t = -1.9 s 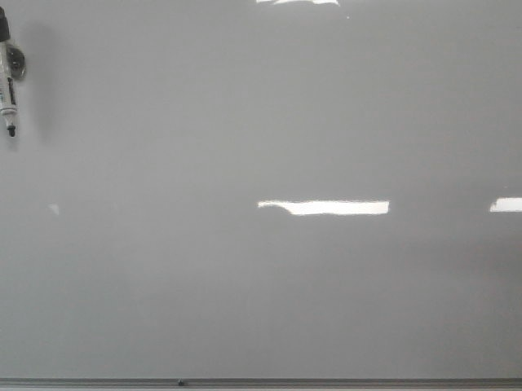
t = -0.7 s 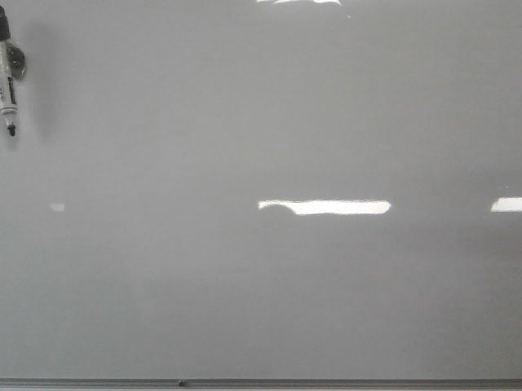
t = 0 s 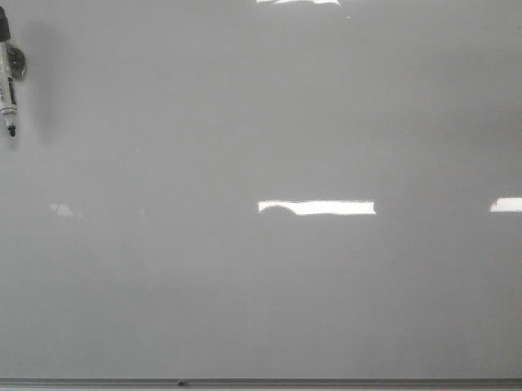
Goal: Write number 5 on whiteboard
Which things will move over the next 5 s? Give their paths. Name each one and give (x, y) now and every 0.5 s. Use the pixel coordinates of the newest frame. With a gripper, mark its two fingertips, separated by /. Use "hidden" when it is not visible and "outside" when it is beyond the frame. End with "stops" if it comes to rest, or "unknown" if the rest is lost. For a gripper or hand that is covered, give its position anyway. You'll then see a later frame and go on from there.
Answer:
black whiteboard marker with taped magnet: (7, 69) (7, 69) (7, 69) (7, 69) (7, 69) (7, 68) (5, 60) hidden (133, 42) (166, 54) (225, 75)
left gripper: outside outside outside outside outside (26, 92)/(26, 42) (15, 96)/(31, 48) outside (111, 91)/(122, 72) (140, 105)/(152, 85) (191, 129)/(205, 108)
right gripper: outside outside outside outside outside outside outside outside (515, 39)/(495, 18) (441, 53)/(414, 27) (309, 78)/(271, 43)

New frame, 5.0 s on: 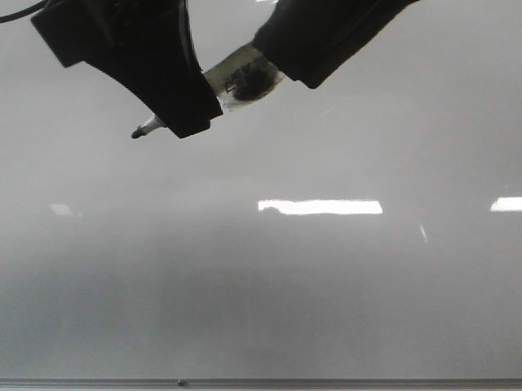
black whiteboard marker with taped magnet: (228, 76) (229, 75) (261, 68) (463, 13) (461, 20) (446, 20) (411, 31) (407, 64) (399, 103) (386, 119) (394, 92)
left gripper: (194, 130)/(208, 109) (194, 130)/(208, 109) (155, 86)/(175, 64) outside outside outside outside outside outside outside outside
right gripper: (302, 79)/(263, 44) (297, 62)/(261, 39) (323, 59)/(289, 37) outside (511, 26)/(501, 5) (484, 24)/(473, 7) (447, 42)/(438, 21) (444, 83)/(435, 60) (438, 130)/(428, 107) (423, 153)/(413, 130) (430, 127)/(420, 104)

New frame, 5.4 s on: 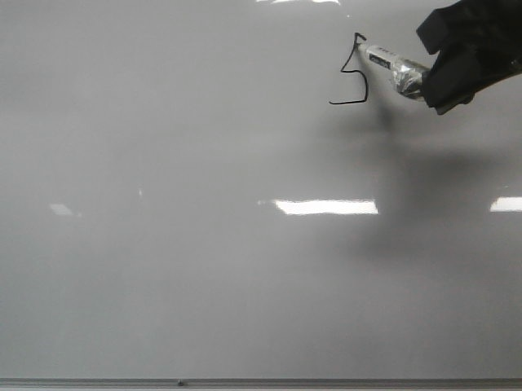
black whiteboard marker with taped magnet: (401, 71) (410, 46) (398, 74) (387, 103) (387, 103) (340, 99) hidden hidden hidden hidden hidden
left gripper: outside outside (175, 11)/(188, 0) (266, 101)/(285, 77) (330, 148)/(352, 116) (279, 131)/(300, 105) outside outside outside outside outside
right gripper: (436, 107)/(427, 83) (452, 88)/(439, 63) (463, 112)/(451, 78) (467, 135)/(455, 96) (465, 135)/(454, 96) outside outside outside outside outside outside

